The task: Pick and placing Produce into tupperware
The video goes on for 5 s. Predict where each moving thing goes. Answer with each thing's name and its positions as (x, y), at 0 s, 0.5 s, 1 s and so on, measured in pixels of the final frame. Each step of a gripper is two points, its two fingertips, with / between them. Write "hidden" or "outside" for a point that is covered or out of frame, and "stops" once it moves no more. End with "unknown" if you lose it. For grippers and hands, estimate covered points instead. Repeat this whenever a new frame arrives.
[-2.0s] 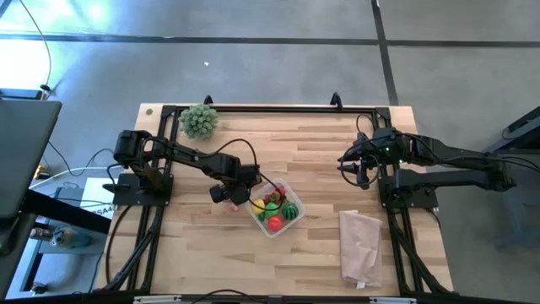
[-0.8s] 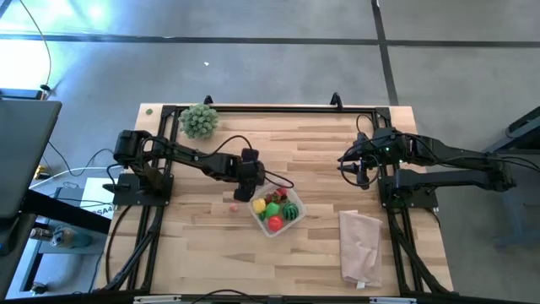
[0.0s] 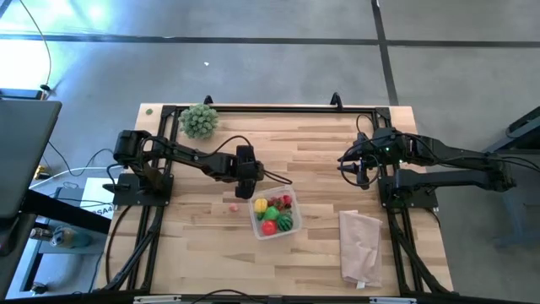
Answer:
light green toy cabbage: hidden hidden (262, 180) hidden hidden hidden hidden hidden (271, 203) stops
robot's left gripper: (254, 164)/(254, 176) (260, 163)/(259, 175) (272, 175)/(269, 187) (281, 209)/(274, 221) (278, 207)/(272, 219) (278, 206)/(272, 218) (277, 200)/(273, 213) (277, 200)/(272, 213) (275, 198)/(269, 215) (256, 189)/(252, 205) (229, 174)/(229, 190)

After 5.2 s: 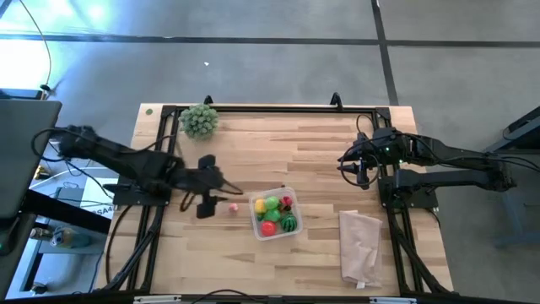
small pink toy fruit: (234, 208) (234, 208) (234, 208) (234, 208) (234, 208) (234, 208) (234, 208) (235, 208) (241, 208) (258, 211) (266, 218)
robot's left gripper: (228, 181)/(229, 196) (222, 194)/(221, 208) (229, 196)/(227, 210) (234, 201)/(231, 214) (236, 202)/(234, 215) (237, 200)/(236, 213) (236, 202)/(235, 213) (237, 206)/(236, 212) (243, 207)/(242, 213) (261, 210)/(260, 216) (268, 217)/(266, 224)

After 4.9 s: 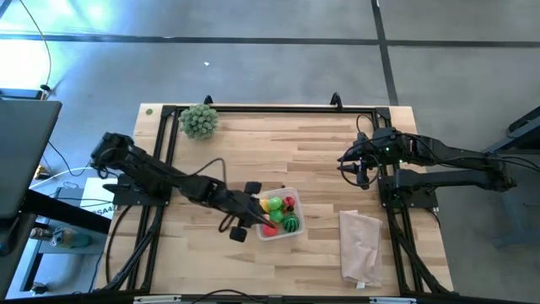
robot's left gripper: (268, 216)/(266, 223) (267, 216)/(265, 222) (267, 216)/(266, 222) (268, 213)/(265, 223) (270, 209)/(267, 222) (251, 175)/(249, 189) (219, 158)/(217, 167) (195, 157)/(194, 158) (208, 156)/(208, 156) (201, 154)/(201, 154) (196, 155)/(196, 155)

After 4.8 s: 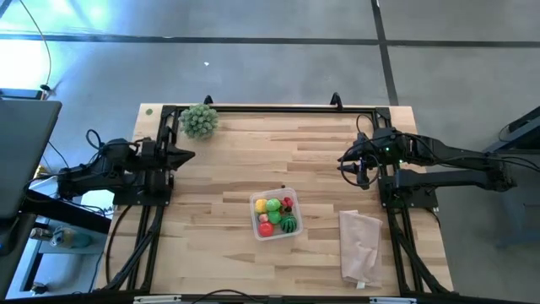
robot's left gripper: (196, 154)/(196, 154) (193, 154)/(193, 154) (206, 163)/(206, 163) (212, 168)/(212, 168) stops
robot's right gripper: (337, 168)/(337, 161) (337, 168)/(337, 161) (337, 168)/(337, 161) (337, 168)/(337, 161) (337, 168)/(337, 161) (332, 162)/(333, 156) (338, 128)/(339, 121) (366, 133)/(366, 126) (384, 134)/(385, 127) (358, 150)/(358, 143) (344, 163)/(344, 156)

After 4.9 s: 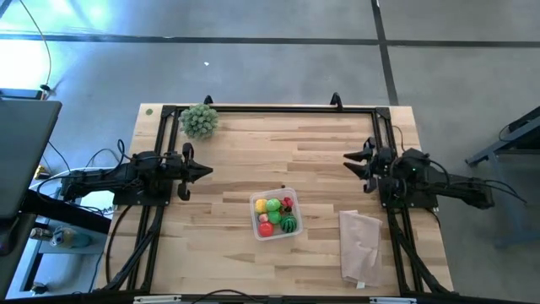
robot's right gripper: (344, 163)/(344, 156) (341, 163)/(341, 162) (340, 164)/(340, 163) (340, 164)/(340, 163) (340, 164)/(340, 163) (340, 164)/(340, 163) (340, 164)/(340, 163) (340, 164)/(340, 163) (340, 163)/(340, 163) (343, 153)/(343, 152) (350, 141)/(350, 141)

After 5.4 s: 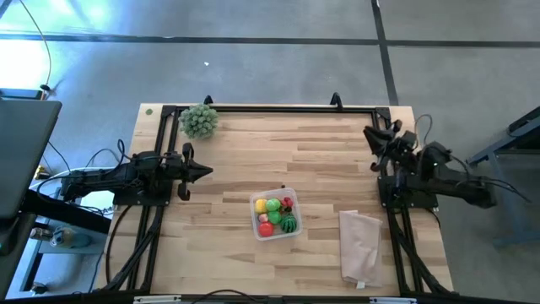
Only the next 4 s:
clear plastic tupperware container: (276, 214) (276, 214) (276, 214) (275, 215) (269, 221) stops
robot's right gripper: (363, 130)/(364, 128) (333, 138)/(335, 134) (304, 169)/(305, 165) (294, 192)/(294, 188) (289, 204)/(289, 199) (290, 192)/(290, 188) (287, 187)/(287, 182) stops

